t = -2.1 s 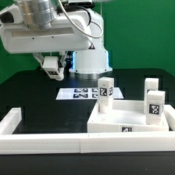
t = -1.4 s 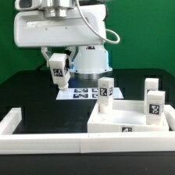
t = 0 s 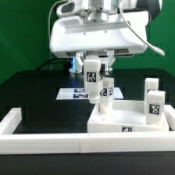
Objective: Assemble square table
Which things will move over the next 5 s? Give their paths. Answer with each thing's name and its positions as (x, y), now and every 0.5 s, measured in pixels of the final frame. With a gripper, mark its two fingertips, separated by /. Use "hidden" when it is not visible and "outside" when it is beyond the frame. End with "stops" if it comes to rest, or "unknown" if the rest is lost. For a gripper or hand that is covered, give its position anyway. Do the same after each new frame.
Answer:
white table leg: (93, 80) (97, 87) (100, 95) (101, 98) (100, 100) (100, 102) stops
gripper: (87, 74)/(101, 73) (89, 78)/(103, 78) (99, 88)/(113, 88) (94, 91)/(108, 91) (94, 93)/(108, 93) (94, 97)/(108, 98) (94, 98)/(108, 99) (86, 97)/(116, 99) (82, 80)/(113, 80) (83, 81)/(114, 81) (80, 86)/(110, 84)

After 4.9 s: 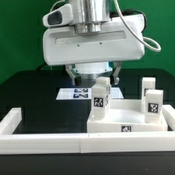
white table leg: (100, 103) (100, 103) (100, 103) (98, 103) (101, 103) (105, 103) (108, 103) stops
gripper: (80, 85)/(111, 83) (83, 93)/(113, 93) (90, 96)/(106, 96) (91, 96)/(104, 96) (92, 95)/(104, 97) (104, 95)/(110, 98) (104, 94)/(110, 99) (99, 94)/(118, 99) (94, 95)/(122, 97) (91, 97)/(122, 96) (88, 97)/(119, 95)

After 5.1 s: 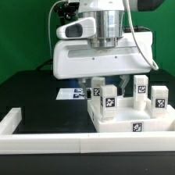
white table leg: (108, 103) (104, 103) (106, 103) (107, 103) (108, 104) (108, 104) (108, 104) (108, 104) (108, 104) (104, 103) (104, 103)
gripper: (90, 97)/(116, 95) (96, 97)/(110, 96) (100, 97)/(113, 97) (102, 97)/(113, 99) (104, 97)/(111, 99) (100, 95)/(117, 101) (95, 96)/(122, 100) (93, 97)/(124, 98) (91, 99)/(121, 97) (96, 99)/(112, 97) (97, 99)/(110, 98)

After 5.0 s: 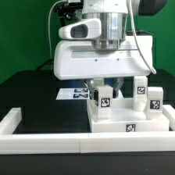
white table leg: (104, 103) (104, 104) (107, 104) (110, 104) stops
gripper: (97, 99)/(110, 98) (94, 99)/(108, 100) (101, 99)/(113, 100) (107, 99)/(114, 101) (100, 98)/(120, 102) (97, 98)/(126, 101) (95, 99)/(127, 100) (95, 100)/(124, 99) (101, 100)/(118, 99) (103, 100)/(116, 99) (104, 99)/(118, 100)

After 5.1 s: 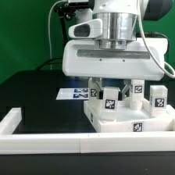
white table leg: (110, 104) (109, 104) (109, 105) (109, 106) (109, 106) (109, 106) (109, 106) (106, 105) (105, 105) (106, 106) (109, 107)
gripper: (104, 99)/(118, 100) (105, 98)/(116, 101) (102, 98)/(119, 102) (95, 98)/(123, 101) (92, 99)/(123, 101) (90, 99)/(120, 99) (91, 100)/(118, 98) (99, 99)/(111, 99) (98, 99)/(112, 99) (99, 99)/(113, 101) (102, 100)/(113, 102)

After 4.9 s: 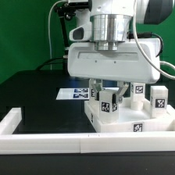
gripper: (102, 101)/(114, 102) (103, 100)/(111, 102) (106, 100)/(109, 102) (109, 100)/(109, 103) (106, 99)/(116, 103) (101, 100)/(120, 103) (95, 99)/(123, 101) (91, 99)/(122, 101) (93, 100)/(118, 101) (99, 100)/(113, 101) (100, 100)/(112, 101)

